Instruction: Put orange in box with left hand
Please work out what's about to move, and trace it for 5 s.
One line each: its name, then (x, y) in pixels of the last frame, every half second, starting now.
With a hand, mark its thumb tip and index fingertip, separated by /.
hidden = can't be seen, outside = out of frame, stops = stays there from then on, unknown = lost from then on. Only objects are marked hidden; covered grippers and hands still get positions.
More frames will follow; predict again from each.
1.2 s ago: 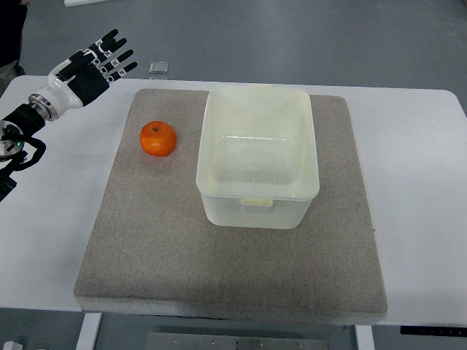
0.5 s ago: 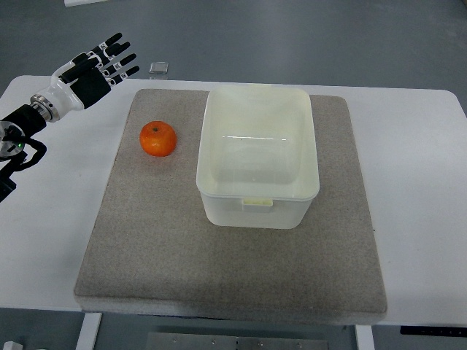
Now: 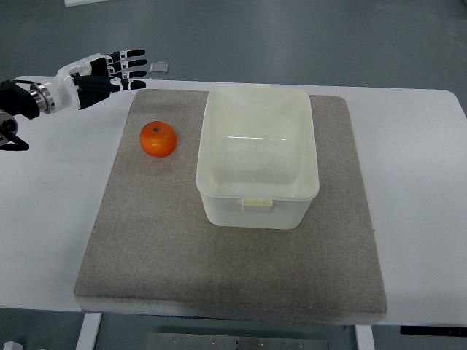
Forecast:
orange: (158, 139) (158, 139) (158, 139) (158, 139) (159, 118) (184, 86) (217, 100) (222, 148) (227, 188) stops
left robot hand: (119, 88)/(144, 52) (143, 133)/(161, 86) (146, 158)/(173, 114) (151, 162)/(178, 126) (154, 139)/(177, 108) (178, 109)/(205, 75) (213, 115)/(250, 80) (230, 144)/(277, 106) (246, 157)/(297, 113) (241, 92)/(260, 30) (186, 55)/(176, 18)

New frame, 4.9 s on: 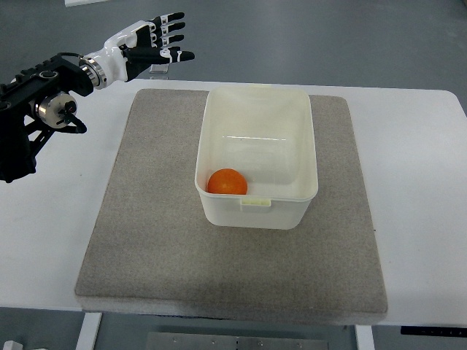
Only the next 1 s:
left robot hand: (193, 56)/(183, 15) (160, 50)/(151, 28) (113, 55)/(134, 32)

